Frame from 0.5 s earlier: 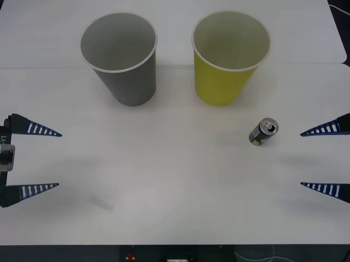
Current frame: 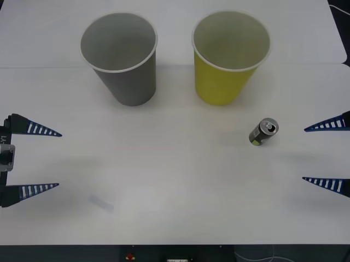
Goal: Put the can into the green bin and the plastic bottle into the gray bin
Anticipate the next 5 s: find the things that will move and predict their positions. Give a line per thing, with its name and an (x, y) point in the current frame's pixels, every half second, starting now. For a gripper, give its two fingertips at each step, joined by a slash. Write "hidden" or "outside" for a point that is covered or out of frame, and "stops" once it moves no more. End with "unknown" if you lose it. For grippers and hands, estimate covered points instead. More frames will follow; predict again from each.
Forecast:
robot's right gripper: (306, 179)/(307, 135) (315, 176)/(320, 135) (322, 177)/(330, 138) (312, 175)/(324, 141) (297, 166)/(311, 137) (280, 159)/(296, 133) (263, 152)/(279, 129) (249, 145)/(266, 123) (249, 142)/(261, 125) (253, 134)/(254, 133) (255, 136)/(256, 135)

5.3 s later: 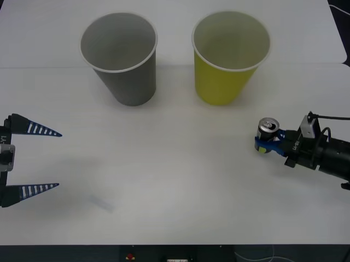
black soda can: (267, 135) (277, 132) (285, 118) (295, 94) (294, 59) (276, 30) (260, 22) hidden hidden hidden hidden
robot's right gripper: (256, 136)/(257, 134) (266, 136)/(267, 135) (269, 123)/(269, 122) (282, 99)/(282, 98) (282, 65)/(283, 64) (262, 32)/(263, 31) (249, 28)/(250, 27) (238, 35)/(255, 20) (240, 37)/(262, 17) (259, 57)/(277, 28) (297, 108)/(304, 68)

